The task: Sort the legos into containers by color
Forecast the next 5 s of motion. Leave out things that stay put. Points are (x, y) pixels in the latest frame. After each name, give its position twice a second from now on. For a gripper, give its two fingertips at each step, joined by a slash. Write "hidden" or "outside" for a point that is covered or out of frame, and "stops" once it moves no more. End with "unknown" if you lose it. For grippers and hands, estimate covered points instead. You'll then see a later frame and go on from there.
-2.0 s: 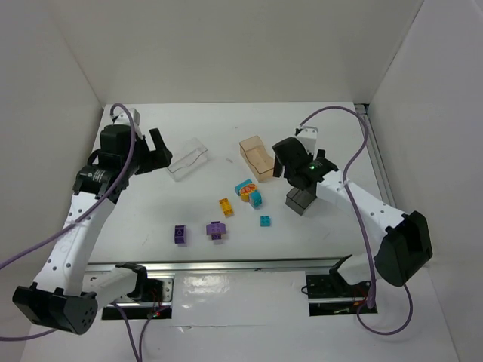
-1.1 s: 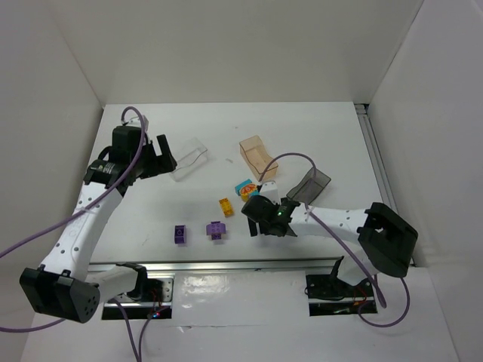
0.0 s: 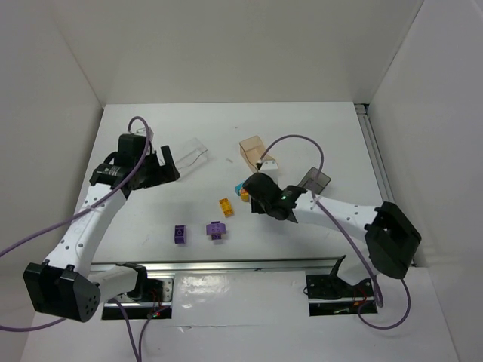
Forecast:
yellow rounded brick with orange pattern: (248, 192) (248, 192) (248, 192) (248, 192) (247, 192) (247, 193) (247, 190) (248, 185) (250, 191) (247, 189) (235, 175)
long teal brick: (243, 186) (243, 186) (243, 186) (243, 186) (243, 186) (242, 188) (242, 184) (243, 178) (246, 184) (244, 182) (232, 166)
robot's left gripper: (152, 181)/(176, 175) (150, 187)/(175, 180) (150, 196)/(175, 189) (150, 199)/(174, 191) (154, 199)/(178, 191) (159, 198)/(182, 191) (173, 198)/(195, 193) (216, 185)/(228, 183) (235, 193)/(247, 189) (250, 194)/(253, 193) (231, 175)/(235, 173)
robot's right gripper: (256, 203)/(265, 202) (256, 151)/(265, 151) (248, 141)/(266, 141) (245, 193)/(269, 185) (248, 204)/(267, 195) (249, 201)/(261, 195) (249, 200)/(257, 196) (252, 201)/(260, 196) (254, 205)/(262, 200) (254, 207)/(262, 203) (258, 197)/(267, 193)

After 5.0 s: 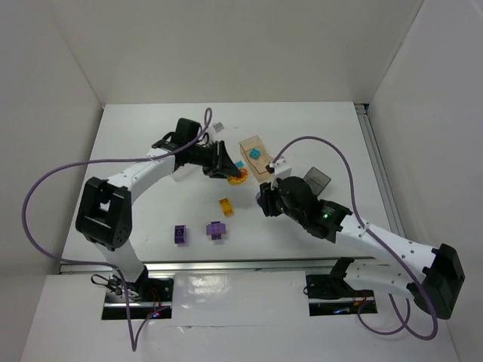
teal rounded brick: (260, 198) hidden (257, 161) stops
yellow rounded brick with orange pattern: (238, 176) (206, 170) (201, 185) (216, 191) (224, 191) (226, 193) (227, 195) (227, 197) stops
long teal brick: (235, 167) (202, 160) (197, 174) (212, 180) (219, 180) (222, 182) (223, 185) (224, 187) (224, 187) (223, 191) (222, 192)
robot's left gripper: (234, 177)/(239, 175) (198, 173)/(205, 171) (196, 187)/(203, 185) (213, 190)/(218, 189) (223, 189)/(224, 190) (224, 191)/(224, 193) (225, 193)/(226, 195) (226, 196)/(227, 198) (227, 193)/(230, 197) (224, 184)/(228, 188) (222, 186)/(228, 191)
robot's right gripper: (258, 200)/(267, 196) (257, 155)/(266, 154) (257, 152)/(273, 150) (248, 174)/(259, 172) (233, 197)/(242, 191) (232, 198)/(237, 193) (231, 200)/(233, 195) stops

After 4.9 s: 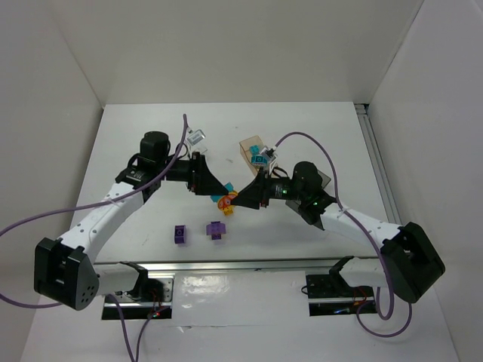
yellow rounded brick with orange pattern: (228, 200) (228, 199) (229, 199) (263, 187) (291, 186) (297, 187) hidden (305, 194) stops
long teal brick: (222, 192) (221, 192) (220, 185) (231, 159) (249, 150) (256, 149) stops
robot's left gripper: (222, 185)/(228, 191) (224, 191)/(227, 194) (223, 187)/(224, 188) (228, 165)/(233, 164) (249, 147)/(255, 146) (244, 151)/(262, 148) (211, 164)/(233, 162) (189, 183)/(212, 180) (182, 179)/(204, 174) (170, 175)/(192, 167) (168, 178)/(191, 170)
robot's right gripper: (231, 200)/(233, 197) (231, 199)/(232, 196) (232, 200)/(234, 196) (262, 189)/(269, 188) (293, 186)/(302, 188) (301, 185)/(311, 188) (311, 178)/(320, 181) (304, 182)/(317, 186) (257, 194)/(279, 191) (221, 212)/(242, 203) (221, 211)/(230, 207)

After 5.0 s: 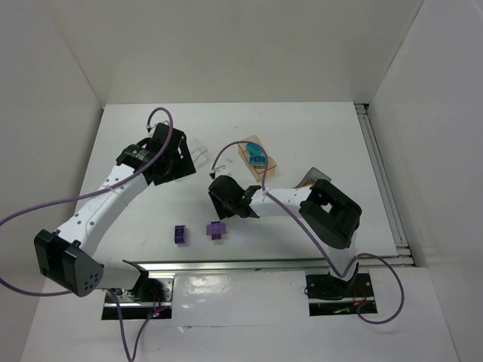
long yellow brick: hidden (286, 166) (296, 184) (301, 198) (300, 199) (300, 198) (300, 198) hidden hidden hidden hidden
purple rounded brick with blue print: (180, 235) (180, 235) (180, 235) (180, 235) (180, 235) (180, 235) (182, 229) (188, 178) (188, 152) hidden (187, 158)
robot's left gripper: (169, 178)/(191, 170) (169, 178)/(192, 171) (173, 180)/(195, 174) (173, 180)/(197, 175) (163, 215)/(186, 208) (167, 235)/(188, 227) (178, 236)/(185, 233) (188, 172)/(195, 169) (184, 154)/(190, 151) (181, 163)/(201, 157) (187, 225)/(211, 223)
robot's right gripper: (220, 212)/(231, 206) (248, 186)/(257, 185) (304, 180)/(312, 183) (300, 185)/(315, 190) (258, 203)/(279, 202) (251, 207)/(273, 206) (253, 205)/(274, 204) (259, 201)/(279, 201) (260, 202)/(280, 202) (259, 202)/(280, 202) (261, 203)/(286, 203)

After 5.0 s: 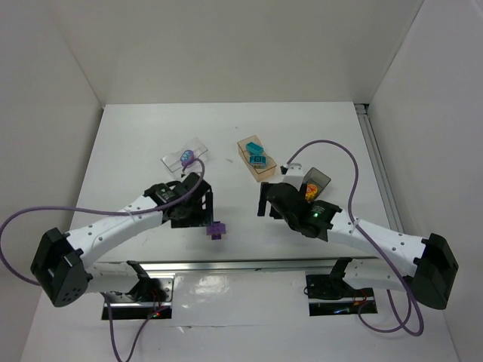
dark purple rectangular brick: (216, 231) (216, 231) (216, 231) (216, 231) (217, 231) (221, 221) (225, 201) (216, 188) (211, 186) stops
purple scalloped brick: (216, 229) (216, 229) (216, 229) (216, 229) (218, 231) (222, 221) (227, 201) (221, 189) (216, 187) stops
small yellow square brick: hidden hidden hidden hidden hidden hidden (234, 205) (230, 192) (225, 190) (224, 191) (222, 194)
robot's left gripper: (187, 225)/(211, 224) (198, 231)/(222, 229) (203, 228)/(227, 227) (205, 230)/(228, 230) (209, 229)/(228, 229) (205, 229)/(222, 230) (221, 200)/(235, 200) (218, 186)/(224, 187) (216, 183)/(218, 186) (215, 184)/(217, 187) (215, 187)/(215, 190)
robot's right gripper: (261, 203)/(286, 203) (266, 202)/(292, 202) (264, 202)/(291, 202) (265, 200)/(291, 201) (265, 200)/(291, 201) (265, 201)/(292, 201) (262, 200)/(285, 198) (253, 192)/(267, 187) (232, 208)/(238, 198) (220, 201)/(225, 191) (218, 194)/(219, 190)

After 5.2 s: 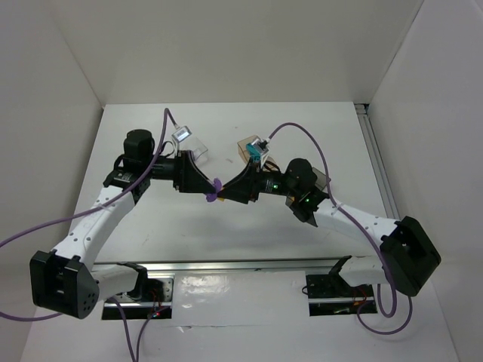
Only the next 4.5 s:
dark purple rectangular brick: (209, 189) (211, 174) (196, 156) (173, 151) (173, 160) (174, 166) hidden hidden hidden hidden
purple scalloped brick: (214, 190) (228, 188) (262, 182) (273, 185) (274, 185) (274, 186) (259, 193) (247, 203) (244, 208) (242, 205)
small yellow square brick: (222, 195) (235, 193) (264, 190) (275, 192) (275, 192) (275, 192) (262, 200) (253, 208) stops
robot's left gripper: (215, 186)/(215, 189) (220, 173)/(221, 172) (191, 158)/(204, 153) (165, 154)/(180, 147) (165, 157)/(180, 151) (164, 155)/(185, 147) (210, 179)/(227, 177) (236, 189)/(243, 197) (243, 198)/(246, 207) (245, 203)/(245, 203)
robot's right gripper: (218, 193)/(219, 189) (229, 190)/(232, 187) (263, 185)/(270, 185) (273, 188)/(281, 189) (274, 188)/(282, 189) (273, 188)/(282, 189) (262, 193)/(269, 192) (249, 207)/(253, 203) (246, 210)/(249, 205) (245, 209)/(248, 205)

